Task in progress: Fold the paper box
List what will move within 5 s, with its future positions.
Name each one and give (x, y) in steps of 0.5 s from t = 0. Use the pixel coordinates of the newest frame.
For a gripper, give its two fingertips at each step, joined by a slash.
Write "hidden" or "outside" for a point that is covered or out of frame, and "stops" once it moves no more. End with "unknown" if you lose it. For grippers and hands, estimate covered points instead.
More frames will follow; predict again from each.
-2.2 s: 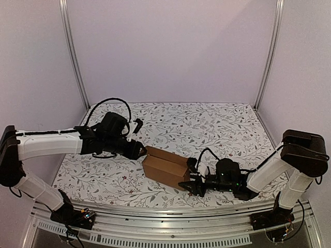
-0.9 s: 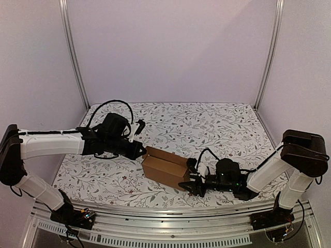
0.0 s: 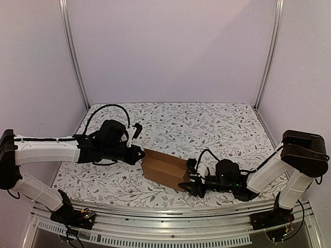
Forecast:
robot's left gripper: (144, 156)/(145, 156) (143, 158)/(143, 158) (145, 160)/(145, 160) (145, 160)/(145, 160) (146, 160)/(147, 160) stops
robot's right gripper: (179, 184)/(184, 175) (179, 184)/(184, 175) (179, 184)/(186, 173) (179, 184)/(190, 168) (189, 179)/(199, 162) (198, 169)/(208, 160) (194, 172)/(200, 167) (195, 172)/(195, 172) (192, 172)/(192, 172) (191, 169)/(191, 169) (192, 166)/(193, 166)

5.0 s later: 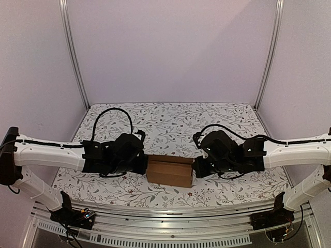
brown cardboard box: (170, 171) (171, 170) (173, 170) (174, 171) (175, 172) (176, 172) (176, 172) (176, 173) (177, 175) stops
robot's left gripper: (146, 162)/(147, 162) (148, 163)/(148, 163) (149, 163)/(149, 163) (151, 163)/(151, 163) (153, 162)/(153, 162) (153, 162)/(153, 162) (153, 162)/(153, 162) (153, 163)/(154, 163) (154, 165)/(154, 165) (154, 168)/(155, 168) (155, 169)/(155, 169)
robot's right gripper: (192, 166)/(193, 166) (194, 163)/(194, 163) (194, 164)/(194, 164) (196, 167)/(196, 167) (200, 168)/(200, 168) (198, 168)/(199, 168) (198, 169)/(198, 169) (200, 174)/(200, 174) (197, 175)/(206, 173) (193, 156)/(202, 153) (186, 157)/(186, 157)

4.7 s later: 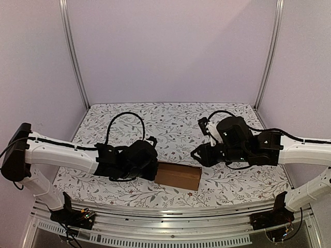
robot's left gripper: (154, 168)/(155, 168) (155, 169)/(155, 169) (156, 169)/(156, 169) (151, 169)/(157, 170) (144, 181)/(151, 185) (154, 172)/(154, 172) (162, 157)/(162, 157) (164, 174)/(164, 174) stops
robot's right gripper: (191, 155)/(197, 153) (184, 161)/(184, 161) (180, 169)/(180, 169) (181, 168)/(181, 168) (178, 168)/(179, 168) (178, 168)/(178, 168) (178, 168)/(178, 168) (177, 168)/(177, 168) (184, 166)/(184, 166) (201, 171)/(201, 171) (204, 178)/(204, 178)

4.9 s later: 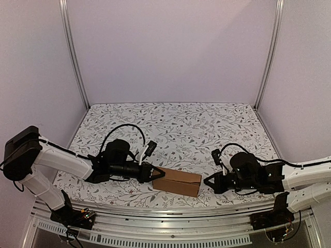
brown cardboard box: (176, 182) (176, 182) (176, 182) (176, 182) (175, 181) (174, 181) (173, 181) (173, 181) (173, 181) (170, 174) (167, 167)
robot's left gripper: (164, 173)/(164, 173) (164, 173)/(164, 173) (164, 173)/(164, 173) (164, 173)/(164, 173) (163, 173)/(164, 173) (160, 169)/(161, 169) (159, 146)/(159, 146) (161, 146)/(161, 146) (161, 156)/(161, 156) (158, 165)/(158, 165) (156, 167)/(156, 167)
robot's right gripper: (204, 181)/(205, 181) (198, 167)/(198, 167) (197, 177)/(197, 177) (198, 175)/(198, 175) (193, 179)/(193, 179) (196, 174)/(197, 174) (187, 182)/(188, 182) (181, 202)/(181, 201) (186, 197)/(186, 197) (187, 181)/(187, 181) (176, 171)/(176, 171)

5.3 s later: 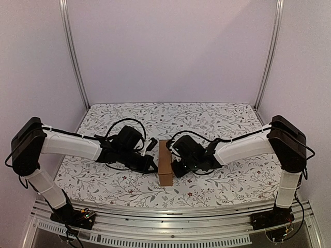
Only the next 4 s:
robot's left gripper: (158, 170)/(158, 170) (156, 165)/(156, 165) (161, 158)/(161, 158) (161, 158)/(161, 158) (159, 155)/(159, 155) (141, 143)/(151, 145) (118, 122)/(138, 126) (98, 111)/(118, 117) (98, 120)/(117, 129)
robot's right gripper: (174, 167)/(174, 167) (179, 168)/(179, 168) (170, 169)/(170, 169) (175, 169)/(175, 169) (194, 164)/(195, 164) (196, 150)/(215, 144) (214, 131)/(236, 126) (237, 124)/(260, 121) (242, 131)/(265, 126)

